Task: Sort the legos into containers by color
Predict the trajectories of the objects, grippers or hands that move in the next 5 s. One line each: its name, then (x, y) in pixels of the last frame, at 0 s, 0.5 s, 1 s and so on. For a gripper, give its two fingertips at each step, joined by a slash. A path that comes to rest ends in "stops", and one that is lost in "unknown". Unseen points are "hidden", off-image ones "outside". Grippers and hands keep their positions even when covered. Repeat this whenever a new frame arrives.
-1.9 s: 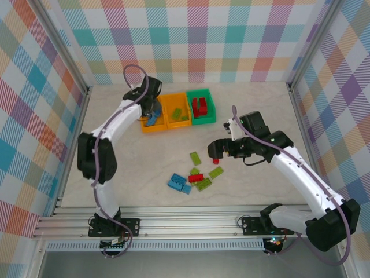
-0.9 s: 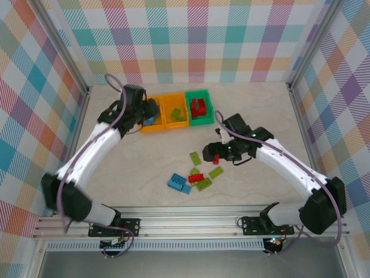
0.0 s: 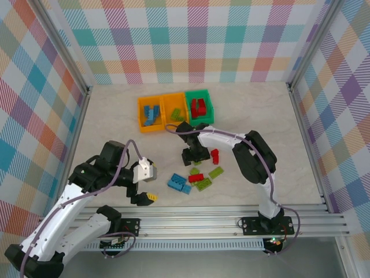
long green lego brick: (195, 158) hidden (178, 115) stops
robot's left gripper: (157, 172)/(157, 197) (159, 168)/(161, 192) (151, 160)/(159, 183) (152, 160)/(159, 183) (147, 146)/(163, 161) (178, 163)/(184, 181) (192, 178)/(193, 190) (196, 172)/(197, 183) (198, 160)/(204, 173) (198, 169)/(199, 171) (194, 168)/(198, 173)
robot's right gripper: (189, 164)/(201, 160) (188, 150)/(194, 148) (175, 110)/(180, 109) (173, 105)/(181, 102) (182, 127)/(195, 119) (215, 161)/(234, 149) (219, 165)/(240, 158) stops

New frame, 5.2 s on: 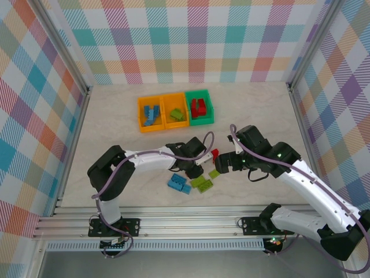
robot's left gripper: (195, 167)/(198, 172) (194, 165)/(196, 168) (199, 116)/(202, 118) (200, 94)/(207, 96) (187, 91)/(198, 95) (148, 148)/(157, 168) (153, 189)/(150, 212) (159, 184)/(156, 209) (160, 172)/(162, 197) (163, 175)/(163, 199) (162, 167)/(166, 190)
robot's right gripper: (219, 164)/(240, 158) (219, 163)/(240, 158) (217, 158)/(238, 154) (216, 156)/(237, 152) (211, 158)/(231, 155) (181, 165)/(197, 160) (177, 166)/(189, 161) (183, 165)/(188, 163) (180, 120)/(185, 119) (170, 107)/(177, 106) (169, 106)/(179, 103)

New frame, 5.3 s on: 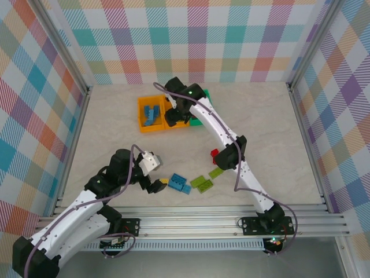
long blue lego brick: (175, 185) (175, 185) (175, 185) (176, 186) (177, 188) (173, 187) (162, 155) (151, 116) stops
robot's left gripper: (157, 160)/(167, 179) (156, 161)/(172, 170) (160, 184)/(177, 177) (164, 191)/(175, 183) (168, 191)/(179, 183) (169, 192)/(174, 189) (156, 151)/(161, 148) (142, 105)/(146, 103) (141, 102)/(152, 96) (149, 110)/(164, 110) (167, 170)/(171, 188)
robot's right gripper: (172, 122)/(186, 115) (200, 142)/(218, 128) (214, 163)/(235, 156) (208, 170)/(227, 164) (206, 169)/(226, 163) (206, 169)/(225, 163) (205, 174)/(223, 168) (207, 170)/(225, 164) (206, 169)/(225, 164) (206, 164)/(227, 161) (211, 162)/(221, 162)

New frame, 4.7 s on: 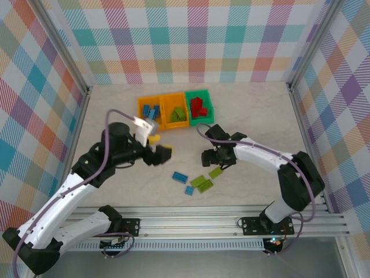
long blue lego brick: (180, 177) (180, 177) (180, 177) (180, 177) (180, 177) (180, 177) (180, 177) (180, 178) (170, 153) (154, 112) (151, 108)
robot's left gripper: (160, 138)/(173, 148) (167, 176)/(168, 196) (167, 171)/(168, 195) (164, 169)/(167, 193) (164, 168)/(167, 192) (156, 150)/(172, 151) (165, 181)/(177, 168) (176, 185)/(185, 175) (176, 180)/(180, 175) (146, 107)/(152, 104) (147, 103)/(155, 99)
robot's right gripper: (207, 162)/(224, 161) (212, 160)/(218, 160) (212, 146)/(216, 146) (200, 113)/(204, 112) (199, 108)/(205, 107) (210, 118)/(222, 116) (207, 161)/(222, 157) (206, 164)/(221, 159) (205, 165)/(219, 161) (206, 164)/(221, 160) (208, 164)/(224, 160)

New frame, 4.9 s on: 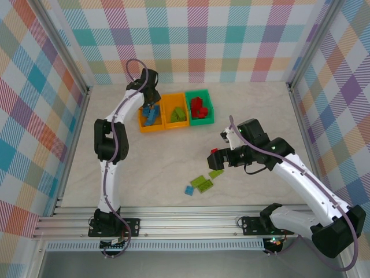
small red lego brick: (214, 153) hidden hidden hidden (213, 153) hidden hidden hidden (205, 115) stops
robot's left gripper: (147, 102)/(154, 98) (143, 107)/(152, 102) (159, 126)/(175, 135) (168, 179)/(166, 203) (170, 179)/(167, 203) (170, 172)/(169, 196) (168, 164)/(173, 186) (178, 168)/(194, 178) (182, 188)/(195, 194) (185, 190)/(191, 193) (179, 173)/(185, 174)
robot's right gripper: (208, 164)/(223, 160) (210, 158)/(228, 157) (211, 159)/(230, 160) (207, 153)/(220, 152) (210, 147)/(215, 147) (199, 102)/(205, 102) (200, 104)/(208, 103) (213, 144)/(228, 141) (213, 161)/(229, 160) stops

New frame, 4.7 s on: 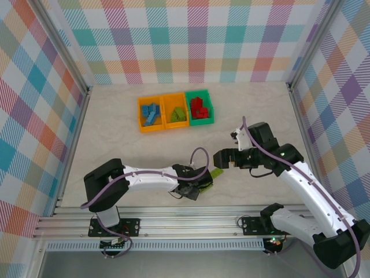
long green lego brick: (205, 186) (205, 186) (205, 186) (205, 186) (205, 186) (205, 186) (207, 187) (212, 188) (206, 168) (186, 127) (174, 115)
robot's left gripper: (186, 189)/(191, 191) (166, 138)/(172, 138) (149, 104)/(154, 103) (147, 106)/(156, 103) (153, 103)/(163, 101) (165, 163)/(166, 187) (165, 181)/(158, 205) (169, 182)/(161, 206) (170, 177)/(164, 202) (165, 163)/(167, 188) (164, 166)/(166, 190)
robot's right gripper: (214, 161)/(230, 161) (212, 163)/(228, 163) (212, 162)/(228, 163) (212, 161)/(228, 162) (210, 166)/(228, 169) (205, 186)/(225, 195) (200, 183)/(216, 195) (207, 190)/(214, 195) (206, 162)/(211, 164) (181, 114)/(186, 115) (173, 107)/(181, 107)

